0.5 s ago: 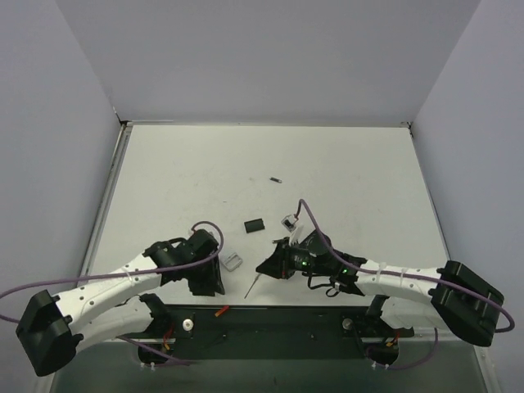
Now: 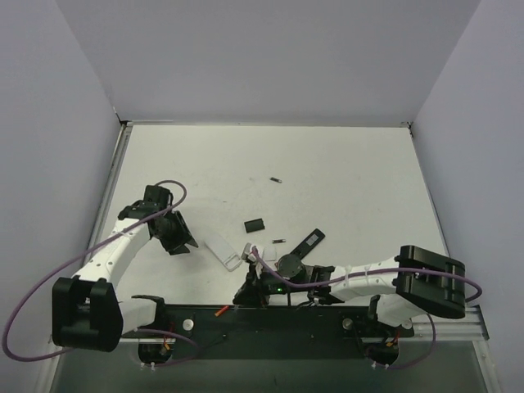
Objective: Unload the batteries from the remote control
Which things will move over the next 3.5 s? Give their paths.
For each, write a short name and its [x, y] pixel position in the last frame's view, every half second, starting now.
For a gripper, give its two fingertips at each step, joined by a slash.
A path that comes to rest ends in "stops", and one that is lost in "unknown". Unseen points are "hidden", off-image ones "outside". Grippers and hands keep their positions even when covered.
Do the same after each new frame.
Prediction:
thin screwdriver: [245, 302] hidden hidden hidden hidden [316, 201] stops
red-orange battery: [221, 311] hidden hidden hidden hidden [281, 233] stops
black battery: [279, 241] hidden hidden hidden hidden [287, 232] stops
robot's left gripper: [189, 251]/[198, 245] [183, 248]/[192, 242] [184, 253]/[192, 246] [187, 247]/[195, 241] [204, 228]/[225, 222] [207, 229]/[227, 224] [208, 229]/[227, 223] [209, 209]/[227, 205]
robot's right gripper: [233, 300]/[234, 298] [219, 308]/[220, 307] [229, 261]/[230, 260] [251, 245]/[252, 243] [322, 195]/[323, 195] [322, 193]/[323, 194] [324, 199]/[328, 205] [304, 194]/[326, 200]

